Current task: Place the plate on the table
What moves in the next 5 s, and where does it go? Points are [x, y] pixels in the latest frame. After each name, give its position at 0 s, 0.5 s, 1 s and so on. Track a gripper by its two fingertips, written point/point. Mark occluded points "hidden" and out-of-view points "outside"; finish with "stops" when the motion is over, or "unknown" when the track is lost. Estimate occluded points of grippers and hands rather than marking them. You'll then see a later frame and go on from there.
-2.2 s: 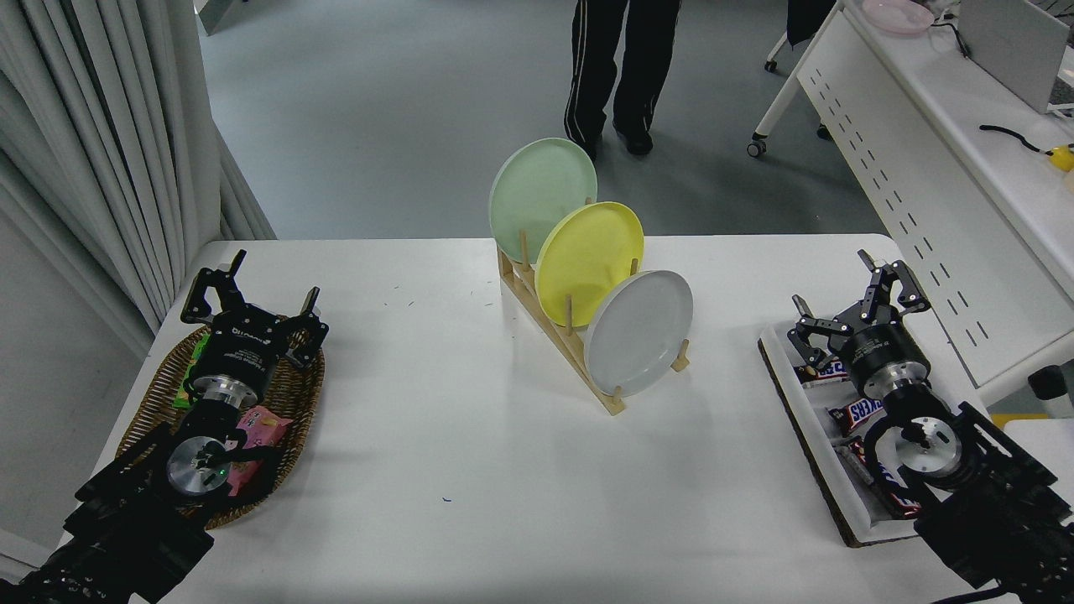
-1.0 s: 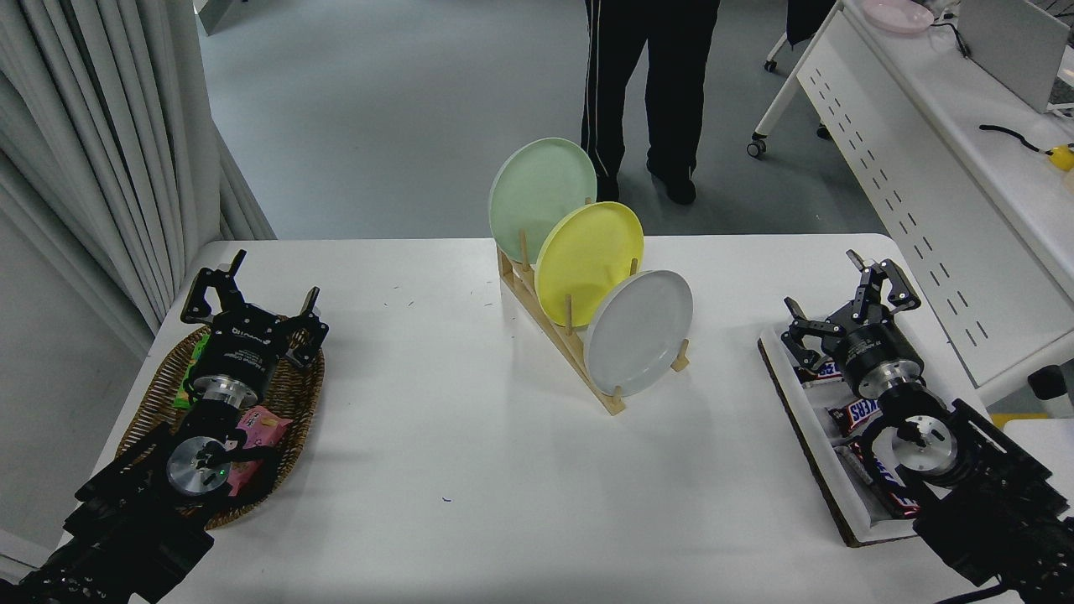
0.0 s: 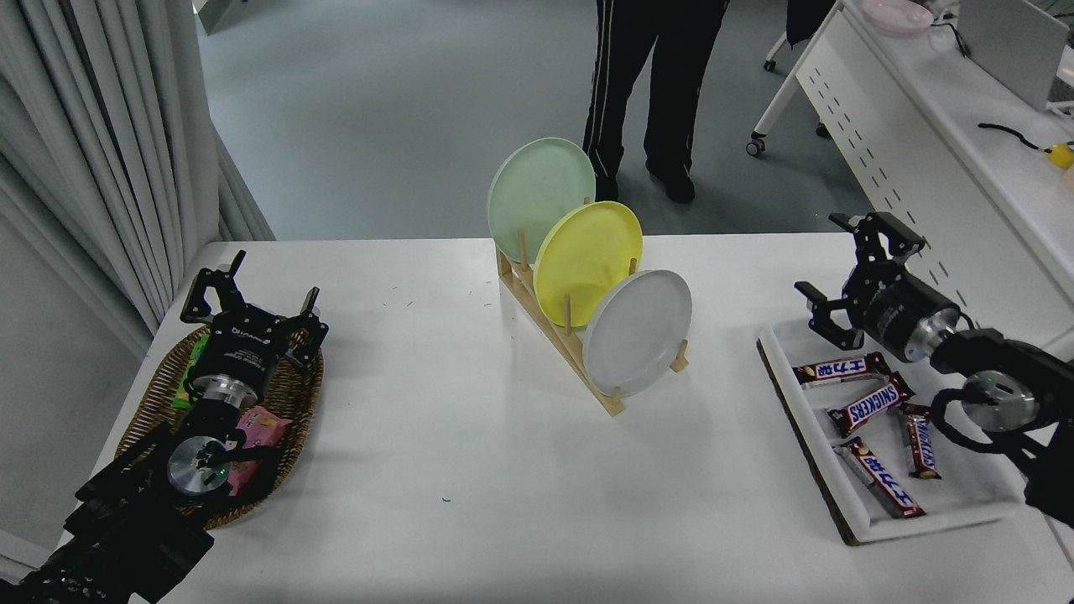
robot's right gripper: [843, 213]/[809, 274] [812, 220]/[802, 289] [797, 223]/[800, 295] [733, 240]/[749, 311] [669, 240]/[687, 307] [645, 235]/[655, 302] [651, 230]/[656, 282] [647, 244]/[651, 279] [643, 250]/[645, 275] [641, 254]/[643, 274] [639, 258]/[641, 272]

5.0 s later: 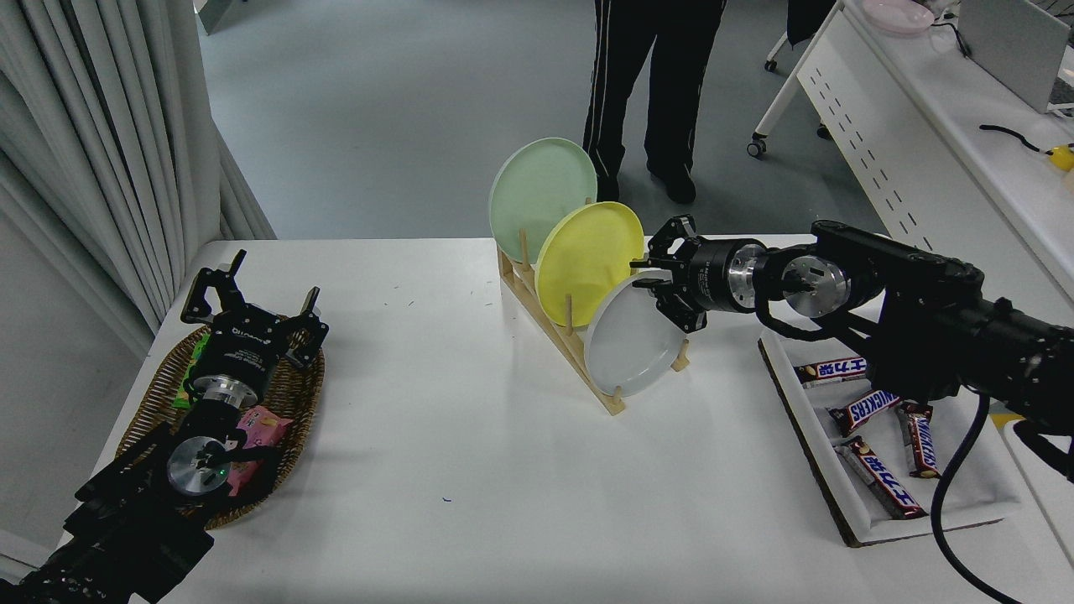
grey plate: [638, 332] [636, 332] [631, 336] [644, 333] [643, 267] [610, 233] [590, 278] [562, 390] [565, 472] [572, 497] [566, 516]
robot's right gripper: [639, 258]/[641, 272] [637, 260]/[637, 267] [639, 268]/[639, 268] [654, 261]/[654, 261] [655, 190]/[655, 190] [632, 138]/[632, 138] [622, 194]/[622, 194] [610, 329]/[610, 329] [619, 423]/[619, 423] [633, 457]/[633, 457] [627, 483]/[627, 483]

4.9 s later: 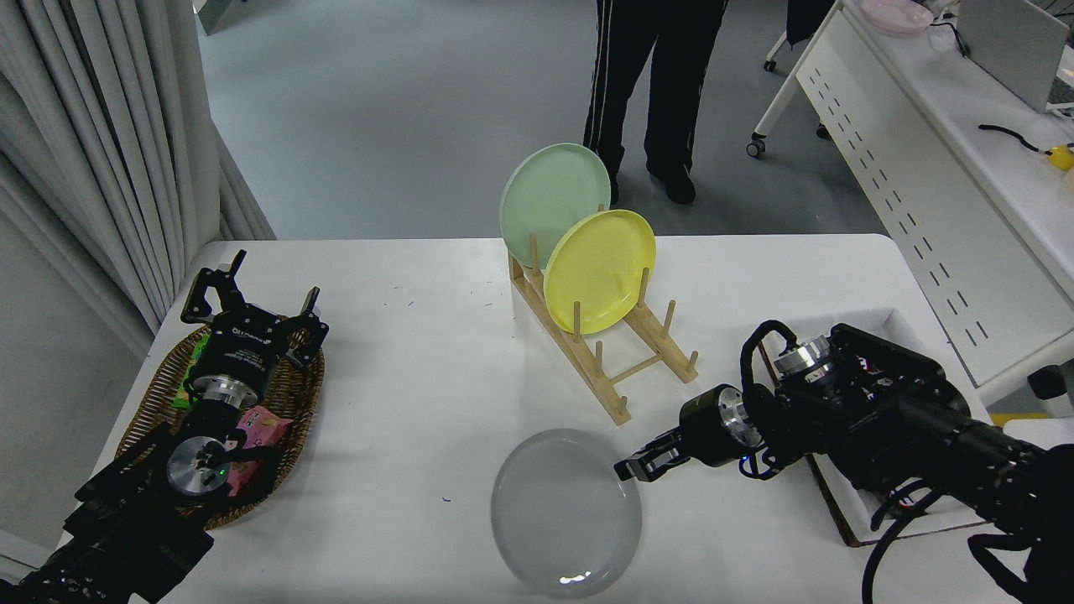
robot's right gripper: [626, 479]/[626, 479] [626, 489]/[626, 489] [628, 487]/[628, 487] [629, 478]/[621, 483] [639, 452]/[600, 480] [584, 416]/[552, 457] [552, 295]/[526, 353] [585, 134]/[550, 200] [734, 80]/[673, 126] [840, 129]/[772, 169] [842, 215]/[780, 252]

